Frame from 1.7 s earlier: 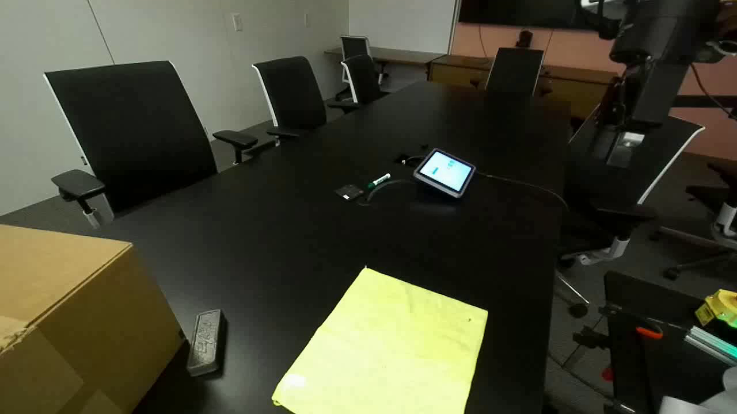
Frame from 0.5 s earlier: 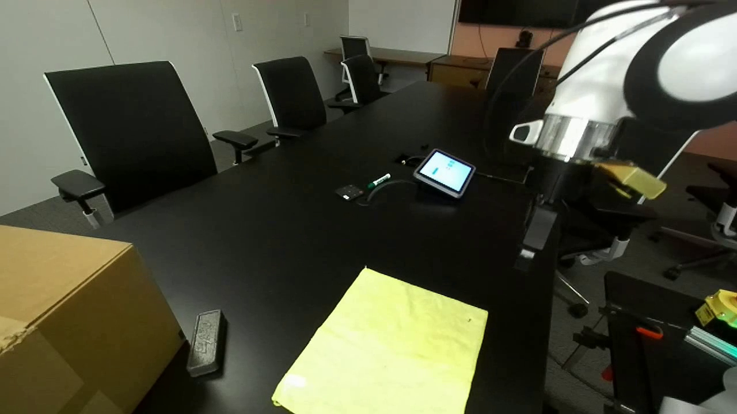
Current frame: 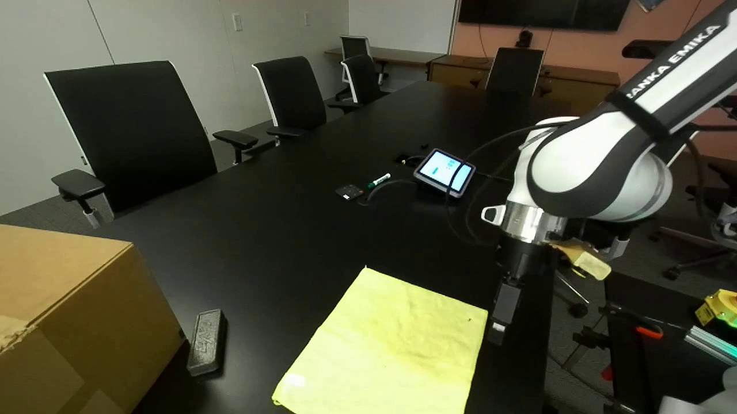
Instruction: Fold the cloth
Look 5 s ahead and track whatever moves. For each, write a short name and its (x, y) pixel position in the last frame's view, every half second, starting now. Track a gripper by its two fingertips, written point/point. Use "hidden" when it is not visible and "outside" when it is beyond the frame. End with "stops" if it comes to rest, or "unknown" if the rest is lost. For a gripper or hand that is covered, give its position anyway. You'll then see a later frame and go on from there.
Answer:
yellow cloth: (391, 355) (391, 355) (391, 355) (391, 355) (391, 355) (390, 355) (387, 354) (386, 353) (380, 351) (370, 351) (362, 352)
gripper: (502, 321)/(496, 342) (493, 333)/(483, 355) (488, 313)/(473, 333) (488, 316)/(469, 336) (487, 316)/(466, 335) (472, 318)/(459, 329) (459, 319)/(457, 320) (449, 311)/(448, 312) (432, 295)/(432, 296) (406, 288)/(405, 289) (381, 283)/(381, 284)

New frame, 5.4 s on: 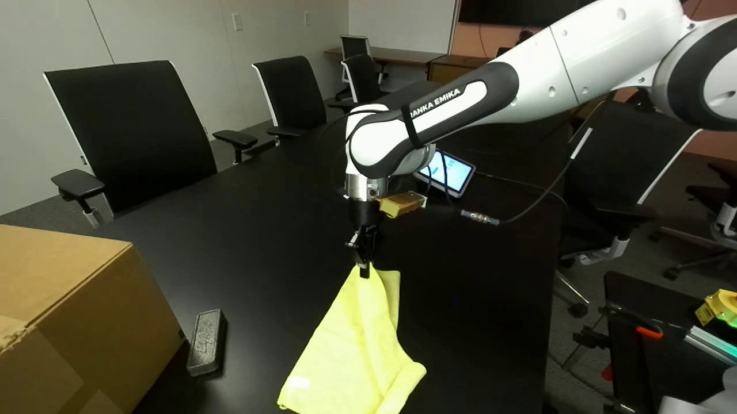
gripper: (368, 276)/(367, 277) (363, 276)/(353, 283) (368, 278)/(350, 293) (385, 320)/(385, 345) (426, 359)/(440, 397) (428, 386)/outside (425, 386)/outside (425, 369)/outside (418, 361)/(431, 406) (410, 381)/outside (415, 391)/outside

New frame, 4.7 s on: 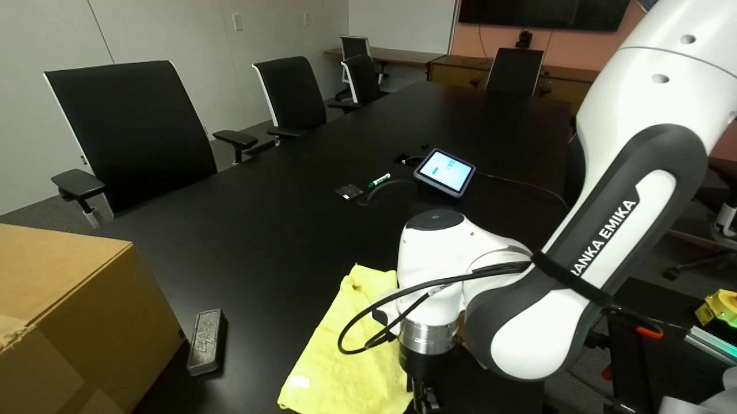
yellow cloth: (355, 353) (355, 353) (355, 353) (355, 353) (355, 353) (355, 353) (355, 353) (352, 353) (348, 353) (338, 355) (331, 356)
gripper: (411, 391)/outside (413, 382)/outside (408, 370)/outside (413, 367)/(421, 410) (414, 374)/outside (416, 389)/(420, 410) (417, 398)/(418, 400) (402, 374)/(402, 375) (375, 353)/(375, 355) (335, 368)/(336, 369) (312, 393)/(313, 395)

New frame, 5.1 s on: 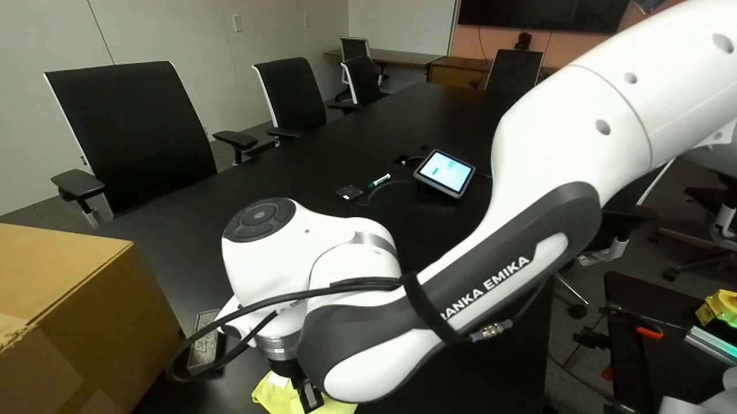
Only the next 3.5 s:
gripper: (307, 392)/(308, 393) (271, 368)/(271, 371) (284, 328)/(287, 355) (339, 264)/(335, 292) (381, 248)/(373, 268) (416, 215)/(405, 229) (457, 170)/(447, 175) (496, 118)/(494, 115)

